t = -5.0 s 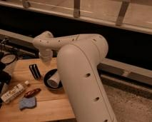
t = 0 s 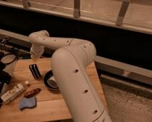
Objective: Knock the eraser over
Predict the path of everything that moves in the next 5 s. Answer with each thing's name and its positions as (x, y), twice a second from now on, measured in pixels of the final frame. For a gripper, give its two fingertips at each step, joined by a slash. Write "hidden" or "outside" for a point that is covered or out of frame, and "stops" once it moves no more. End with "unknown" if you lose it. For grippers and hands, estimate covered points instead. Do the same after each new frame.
robot gripper with yellow fingers: (34, 61)/(35, 61) (34, 61)/(35, 61) (34, 61)/(36, 60) (34, 60)/(36, 60) (34, 60)/(35, 60) (33, 60)/(35, 60) (33, 61)/(34, 60) (28, 64)/(30, 64) (25, 64)/(27, 65) (28, 69)/(30, 69) (32, 72)/(34, 72)

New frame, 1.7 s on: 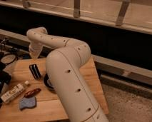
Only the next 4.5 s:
black eraser with white stripes: (35, 72) (35, 72) (35, 72) (35, 72) (35, 72) (35, 72) (35, 72) (35, 71) (36, 70) (38, 68)
robot gripper with yellow fingers: (34, 60)/(36, 60) (33, 60)/(35, 60) (33, 60)/(35, 60) (31, 62)/(33, 62) (27, 64)/(29, 64) (25, 66)/(27, 66) (30, 70)/(32, 70) (30, 72)/(32, 73) (29, 72)/(31, 73) (30, 72)/(32, 73)

